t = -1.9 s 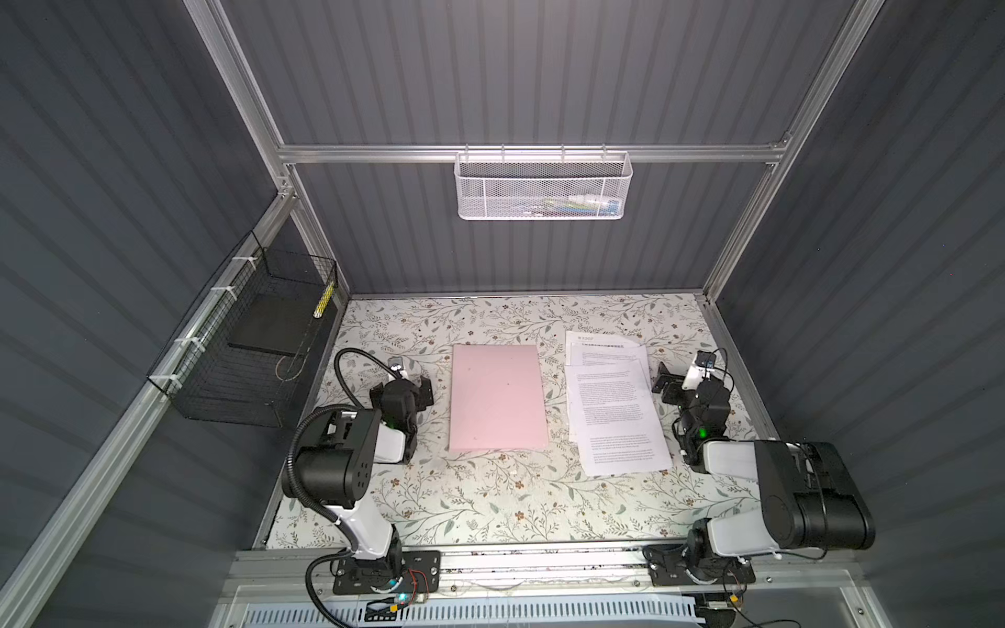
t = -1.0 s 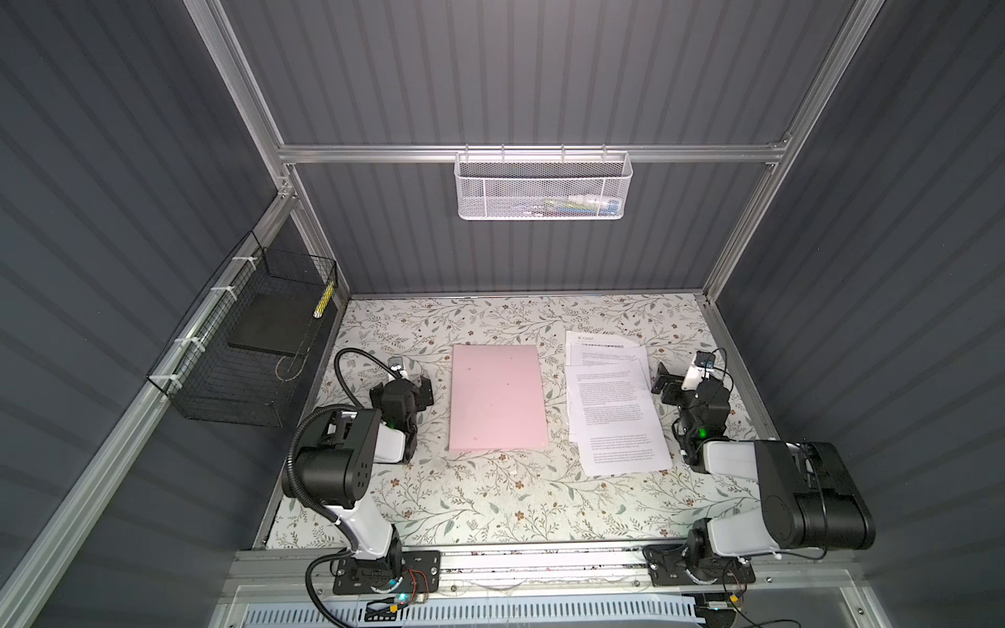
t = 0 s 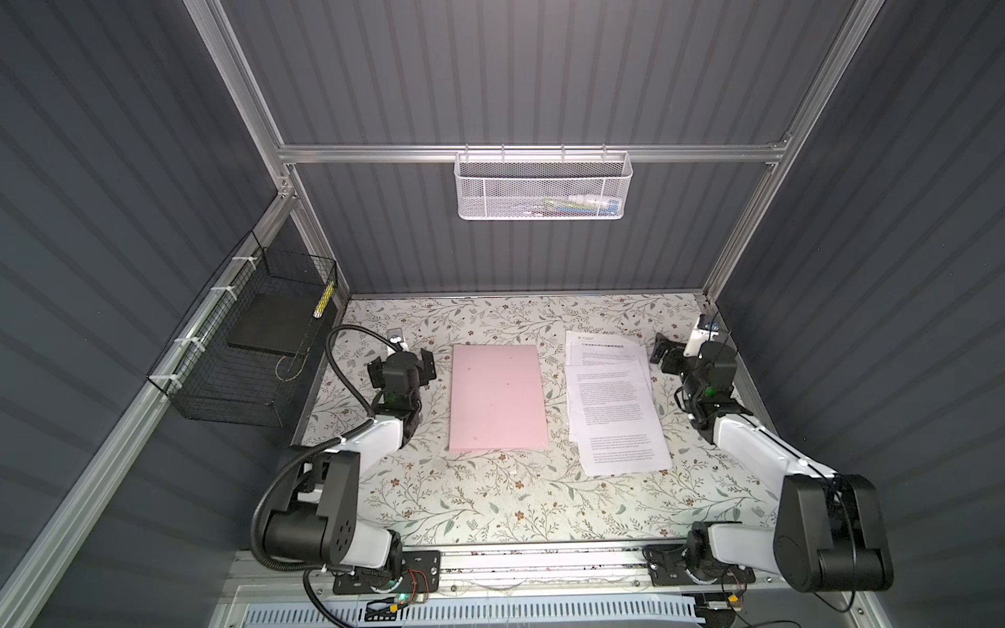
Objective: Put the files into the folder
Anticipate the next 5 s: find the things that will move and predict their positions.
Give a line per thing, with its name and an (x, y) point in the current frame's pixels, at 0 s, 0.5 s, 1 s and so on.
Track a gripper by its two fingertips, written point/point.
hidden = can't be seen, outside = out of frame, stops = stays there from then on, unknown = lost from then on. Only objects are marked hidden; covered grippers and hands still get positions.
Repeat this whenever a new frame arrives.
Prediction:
robot's left gripper: (379, 357)/(418, 349) (427, 393)/(460, 377) (456, 436)/(481, 415) (456, 432)/(481, 412) (459, 444)/(482, 423) (463, 452)/(485, 431) (461, 449)/(480, 428) (464, 444)/(480, 423) (463, 437)/(478, 417) (466, 433)/(480, 414) (470, 431)/(487, 414)
robot's right gripper: (658, 334)/(697, 342) (596, 351)/(625, 361) (561, 378)/(579, 390) (537, 387)/(552, 396) (536, 394)/(550, 402) (534, 393)/(549, 402) (530, 398)/(544, 407) (529, 396)/(542, 405) (528, 396)/(541, 404) stops

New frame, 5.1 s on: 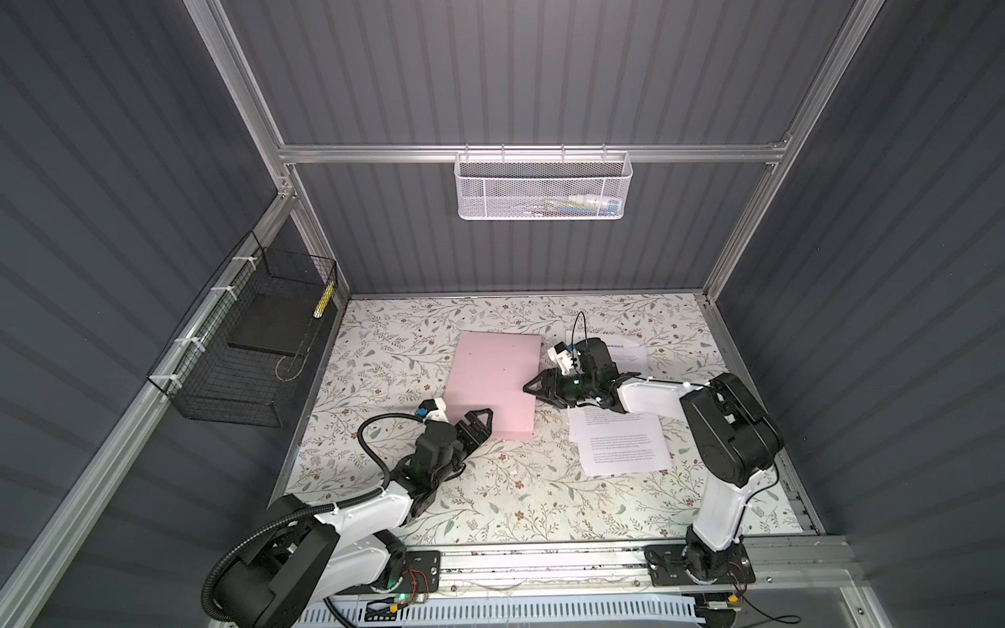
pink folder: (493, 385) (479, 380) (485, 374) (506, 375) (507, 377) (499, 379) (496, 382) (496, 387) (494, 397) (481, 396) (466, 396)
robot's left gripper: (471, 429)/(490, 412) (474, 425)/(496, 411) (463, 407)/(502, 409) (462, 418)/(501, 431) (476, 409)/(513, 424) (482, 405)/(501, 412) (490, 406)/(490, 406) (474, 393)/(474, 393) (458, 404)/(458, 404) (436, 413)/(453, 409) (380, 446)/(406, 430)
robot's right gripper: (523, 389)/(533, 396) (516, 386)/(516, 387) (515, 369)/(515, 370) (523, 348)/(523, 348) (516, 360)/(517, 360) (511, 372)/(511, 373) (505, 372)/(512, 378) (519, 353)/(534, 363) (520, 379)/(523, 380) (516, 409)/(518, 409) (520, 415)/(521, 415)

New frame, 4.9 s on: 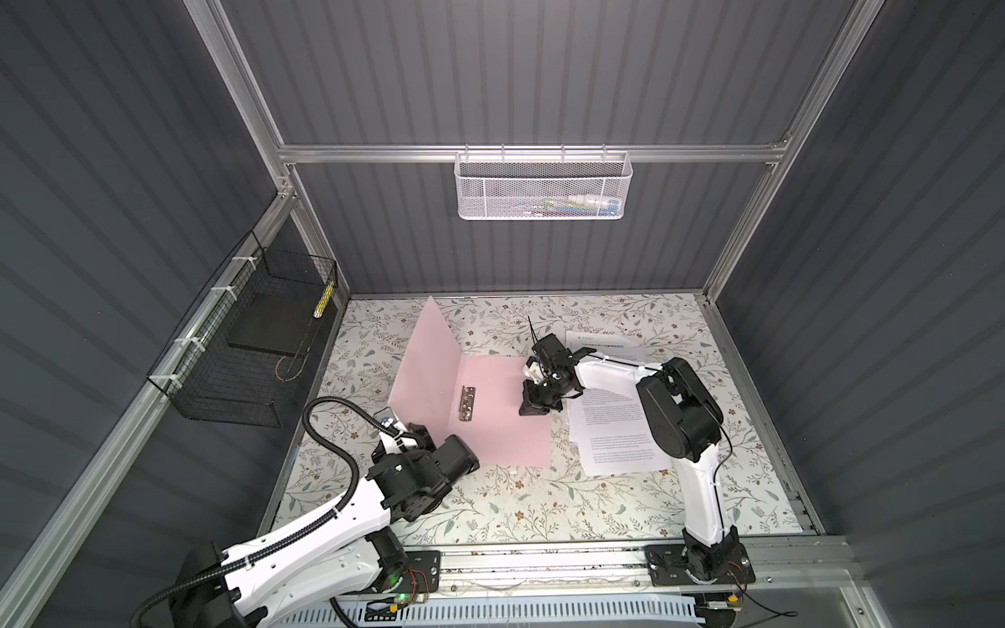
robot's left gripper: (385, 442)/(411, 427) (358, 455)/(379, 434) (391, 434)/(416, 417) (447, 393)/(462, 385) (447, 399)/(463, 392) (462, 401)/(472, 396) (467, 398)/(480, 392) (503, 371)/(517, 366) (528, 381)/(542, 377) (548, 389)/(562, 385) (552, 388)/(565, 384)
robot's right gripper: (520, 414)/(521, 415) (520, 415)/(521, 415) (520, 415)/(521, 415) (529, 388)/(530, 388) (570, 373)/(572, 375) (593, 370)/(596, 372) (637, 365)/(651, 373) (652, 408)/(666, 416) (646, 415)/(659, 423) (640, 410)/(650, 418) (632, 416)/(640, 423)

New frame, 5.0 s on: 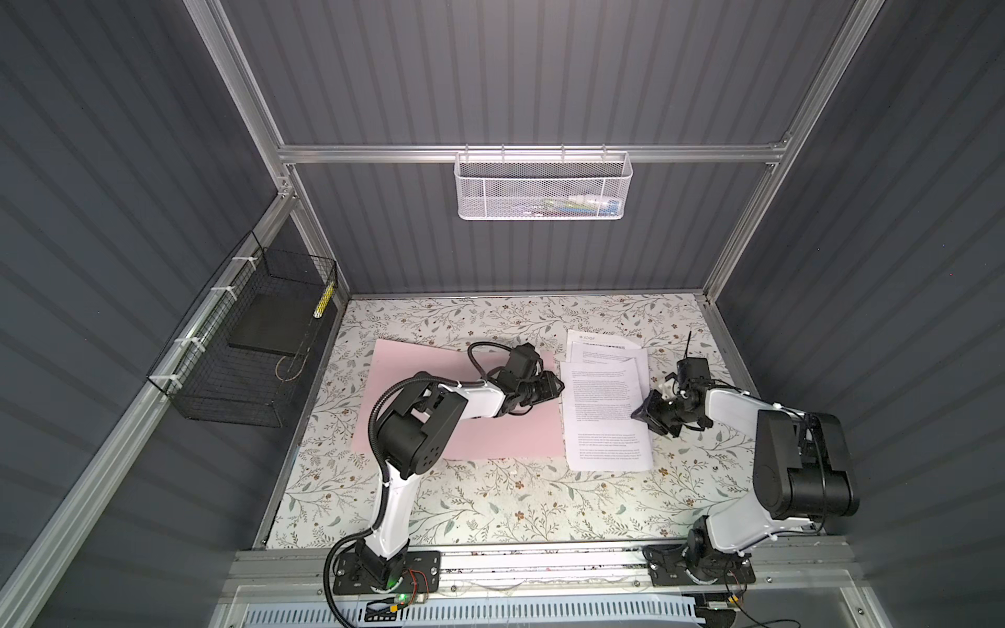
printed white sheet: (606, 405) (605, 400) (597, 377) (568, 331) (515, 342) (482, 361) (466, 376) (451, 389) (437, 392) stops
robot's left gripper: (552, 388)/(565, 384) (549, 387)/(562, 384) (503, 327)/(517, 323) (456, 358)/(471, 352) (431, 363)/(451, 353) (427, 374)/(447, 365) (424, 385)/(444, 375) (423, 388)/(443, 378) (421, 396)/(440, 385) stops
robot's right gripper: (632, 416)/(640, 423) (633, 405)/(633, 406) (612, 354)/(612, 354) (581, 308)/(581, 308) (510, 325)/(510, 325) (497, 373)/(498, 373) (481, 379)/(482, 379) (474, 382)/(474, 382) (463, 385)/(463, 385) (454, 390)/(462, 393) (474, 358)/(487, 362)

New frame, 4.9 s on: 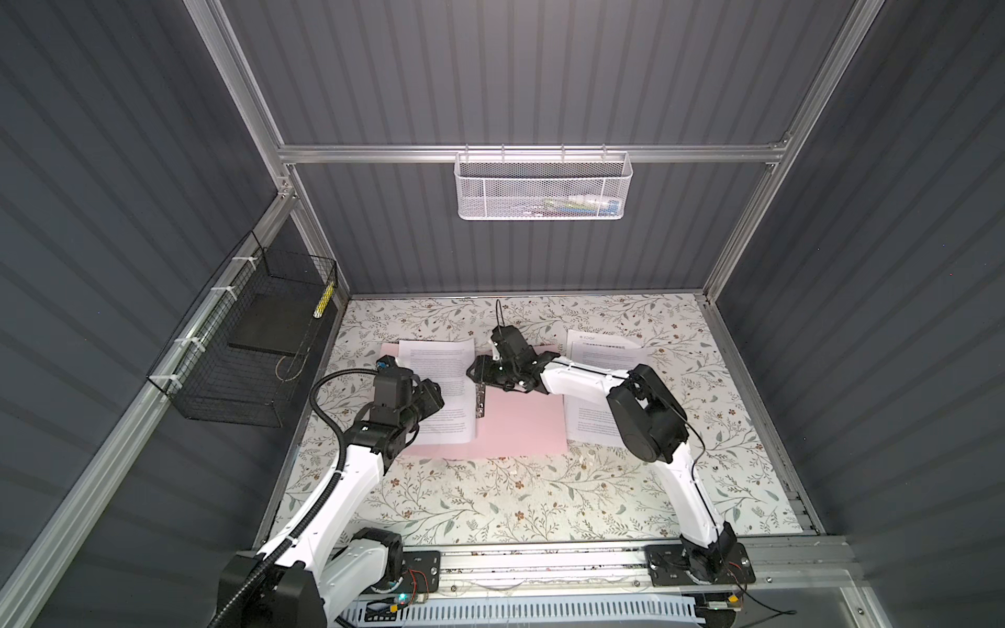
robot's right gripper: (467, 372)/(482, 376) (462, 350)/(473, 353) (466, 365)/(478, 367) (466, 366)/(467, 366) (464, 360)/(465, 361) (456, 364)/(456, 365) (456, 369)/(457, 369) (451, 372)/(452, 372) (451, 373)/(452, 373) (455, 362)/(455, 362) (445, 372)/(446, 372)

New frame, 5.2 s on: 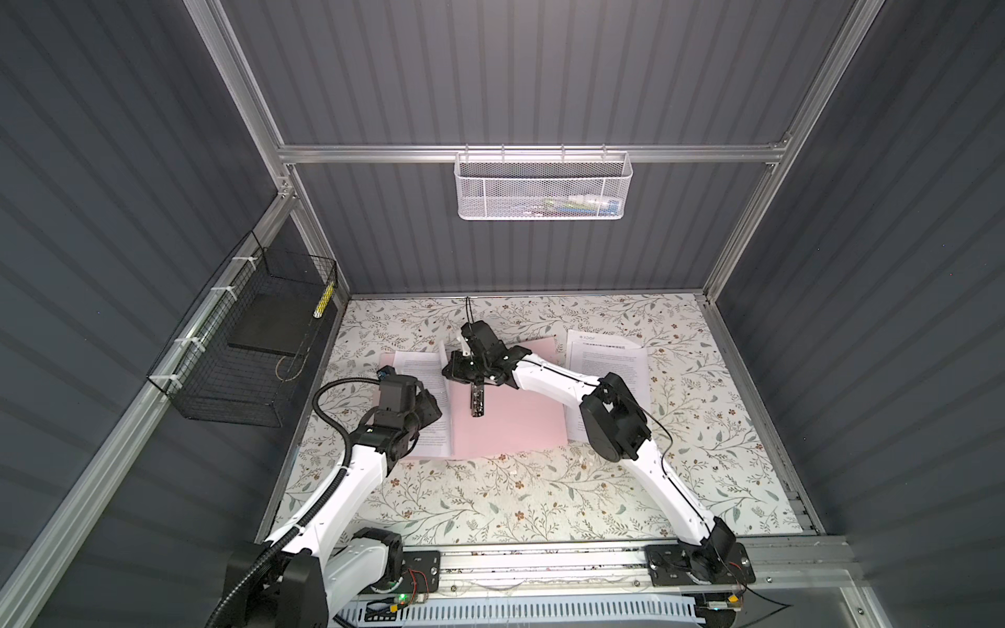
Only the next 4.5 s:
robot's left gripper: (414, 408)/(433, 397) (414, 408)/(433, 397) (414, 410)/(433, 399) (414, 412)/(433, 401) (414, 412)/(433, 401) (423, 406)/(443, 397) (431, 387)/(451, 379) (400, 389)/(422, 380) (405, 392)/(427, 383) (407, 394)/(428, 384)
robot's right gripper: (442, 372)/(442, 373) (439, 380)/(439, 380) (433, 382)/(433, 382) (436, 381)/(436, 381) (435, 381)/(436, 382) (468, 357)/(486, 360) (494, 326)/(513, 333) (465, 381)/(481, 381) (459, 385)/(474, 385) (467, 396)/(483, 394)

